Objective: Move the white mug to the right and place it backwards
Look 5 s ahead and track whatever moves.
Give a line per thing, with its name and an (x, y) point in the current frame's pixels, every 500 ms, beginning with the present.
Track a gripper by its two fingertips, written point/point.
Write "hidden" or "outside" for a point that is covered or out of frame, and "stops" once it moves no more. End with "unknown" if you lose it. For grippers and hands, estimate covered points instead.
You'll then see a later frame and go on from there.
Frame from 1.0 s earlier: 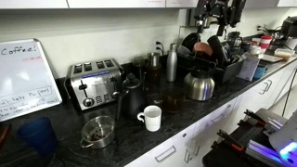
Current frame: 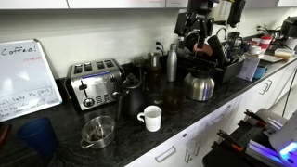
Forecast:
white mug: (151, 118) (151, 118) (151, 118) (151, 118) (151, 118) (151, 118) (151, 118) (151, 118) (151, 118) (151, 114) (152, 90)
black robot gripper: (181, 48)/(200, 49) (175, 67)/(195, 66) (169, 87)/(189, 83) (164, 89)/(189, 85) (162, 97)/(188, 91) (158, 112)/(182, 106) (155, 115)/(178, 110) (155, 116)/(173, 112) (157, 115)/(165, 115) (159, 110)/(161, 110) (160, 85)/(163, 85)

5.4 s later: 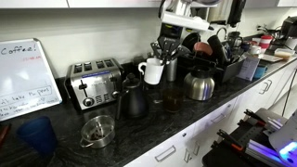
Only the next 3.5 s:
white mug: (153, 71) (160, 74) (165, 78) (165, 79) (163, 80) (158, 84) stops
black robot gripper: (161, 65)/(164, 65) (168, 69)/(170, 69) (172, 74)/(174, 74) (171, 75)/(173, 75) (168, 76)/(171, 76) (162, 81)/(165, 80) (157, 80)/(169, 79) (156, 74)/(173, 76)

